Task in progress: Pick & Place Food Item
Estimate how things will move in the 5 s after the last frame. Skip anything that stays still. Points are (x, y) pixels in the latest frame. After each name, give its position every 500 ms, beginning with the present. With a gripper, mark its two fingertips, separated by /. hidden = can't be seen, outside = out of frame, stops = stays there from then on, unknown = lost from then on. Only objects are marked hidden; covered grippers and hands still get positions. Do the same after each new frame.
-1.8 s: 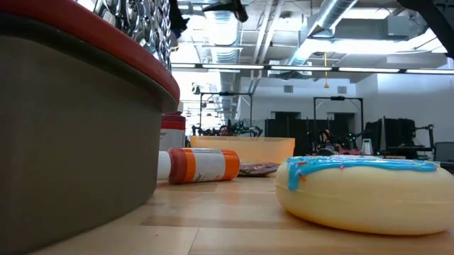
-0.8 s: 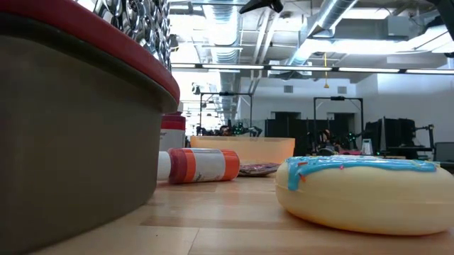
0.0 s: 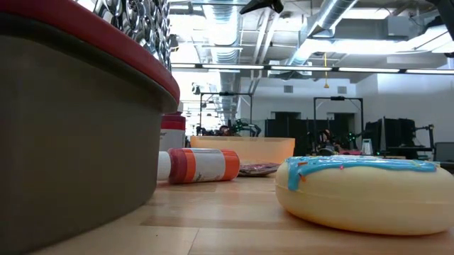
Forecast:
robot's left gripper: (89, 93)/(98, 94) (86, 106)/(96, 106) (88, 116)/(97, 117) (86, 121)/(94, 122) (85, 121)/(96, 122) (88, 120)/(101, 121) (87, 106)/(99, 107) (120, 81)/(130, 81) (155, 31)/(156, 22) outside outside
robot's right gripper: outside/(240, 14) outside/(243, 16) outside/(242, 15) outside/(241, 13) outside/(241, 13) outside/(241, 12) outside/(239, 10) outside/(244, 15) (258, 10)/(266, 24) (242, 44)/(240, 59) (230, 42)/(226, 63)

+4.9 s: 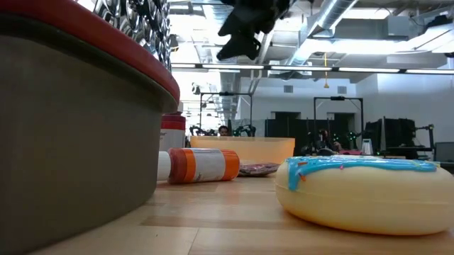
red bottle with white label: (172, 133) (172, 133) (172, 133) (172, 133) (172, 133) (172, 133) (172, 133) (172, 133) (172, 133) (172, 133) (182, 127)
robot's left gripper: outside (161, 5)/outside (180, 39)/(169, 33) (183, 61)/(165, 57) (188, 81)/(169, 77) (184, 91)/(165, 88) (186, 99)/(163, 96) (192, 98)/(165, 96) (194, 105)/(169, 102) (186, 105)/(167, 102) (197, 104)/(187, 103)
robot's right gripper: (221, 35)/(219, 57) (260, 51)/(257, 72) (275, 24)/(277, 50) (294, 22)/(298, 44) (306, 26)/(310, 48) (311, 23)/(315, 45) (313, 21)/(317, 44) (316, 22)/(320, 45) (317, 24)/(322, 46) stops

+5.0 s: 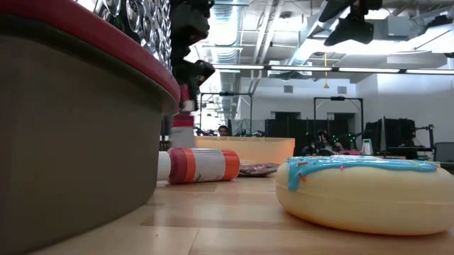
robot's left gripper: (197, 104)/(187, 103) (173, 76)/(173, 76) (120, 74)/(125, 74) (94, 99)/(103, 101) (82, 116)/(91, 117) (78, 118)/(88, 119) (78, 124)/(88, 125) (80, 118)/(94, 118) (99, 107)/(111, 102) (121, 74)/(124, 65) (124, 71)/(127, 62)
robot's right gripper: (319, 22)/(324, 45) (312, 22)/(318, 44) (305, 23)/(313, 44) (305, 24)/(312, 45) (305, 24)/(313, 45) (305, 24)/(313, 45) (304, 25)/(313, 45) (304, 25)/(313, 45) (304, 25)/(313, 46) (305, 23)/(313, 44) (310, 23)/(317, 44)

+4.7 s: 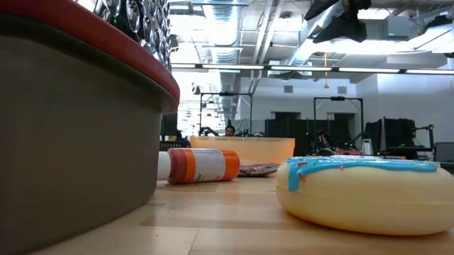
orange bottle with white cap: (196, 166) (196, 166) (196, 166) (196, 166) (196, 166) (196, 166) (197, 157) (203, 110) (212, 66) (221, 34) (222, 18)
robot's left gripper: (122, 77)/(125, 69) (126, 66)/(128, 56) (128, 59)/(127, 47) (132, 56)/(131, 44) (130, 54)/(128, 42) (129, 54)/(127, 42) (129, 54)/(128, 42) (135, 57)/(134, 46) (172, 28)/(175, 14) (196, 14)/outside (196, 17)/outside
robot's right gripper: (305, 20)/(312, 42) (309, 22)/(316, 43) (290, 17)/(285, 44) (260, 116)/(248, 134) (224, 101)/(204, 108) (223, 158)/(202, 156) (215, 162)/(206, 160) (207, 106)/(203, 109) (230, 64)/(229, 66) (237, 32)/(237, 35) (236, 18)/(235, 22)

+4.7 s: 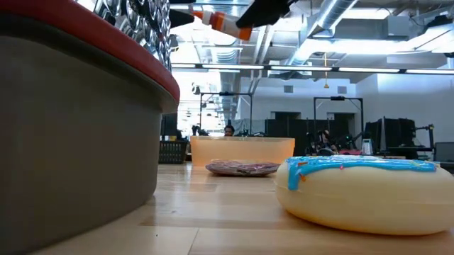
orange bottle with white cap: (223, 23) (220, 15) (218, 9) (218, 8) (218, 7) (218, 6) hidden hidden hidden hidden hidden
robot's left gripper: (196, 16)/outside (200, 17)/outside (205, 12)/outside (206, 4)/outside (206, 3)/outside (205, 0)/outside (185, 38)/(188, 32) (106, 63)/(113, 62) (100, 102)/(108, 101) (106, 122)/(114, 122) (104, 123)/(115, 123)
robot's right gripper: (237, 25)/(237, 28) (234, 14)/(234, 19) (231, 10)/(231, 14) (231, 10)/(231, 14) (230, 9)/(230, 13) (228, 4)/(228, 10) outside/(228, 3) (242, 25)/(246, 36) (241, 23)/(246, 36) (241, 23)/(246, 36) (240, 19)/(245, 32)

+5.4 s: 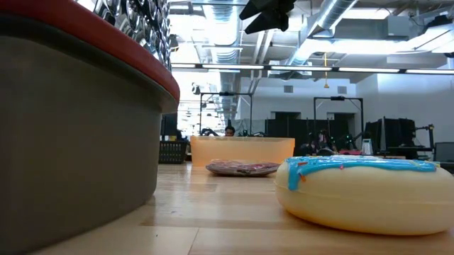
pale green frosted donut: hidden hidden hidden hidden hidden hidden (158, 109) (166, 102) (173, 116) (172, 132) (170, 139)
robot's left gripper: (108, 104)/(121, 102) (141, 49)/(141, 37) (127, 94)/(119, 85) (141, 124)/(129, 123) (140, 147)/(128, 148) (140, 153)/(132, 154) (153, 128)/(150, 127) (167, 87)/(169, 89) (172, 111)/(173, 114) (169, 126)/(170, 129) (168, 134)/(169, 136)
robot's right gripper: (240, 19)/(245, 32) (271, 52)/(274, 63) (278, 33)/(285, 51) (286, 17)/(294, 36) (288, 19)/(295, 38) (289, 19)/(297, 38) (289, 18)/(297, 37) (288, 19)/(296, 37) (288, 21)/(296, 38) (284, 19)/(293, 36) (282, 17)/(290, 34)

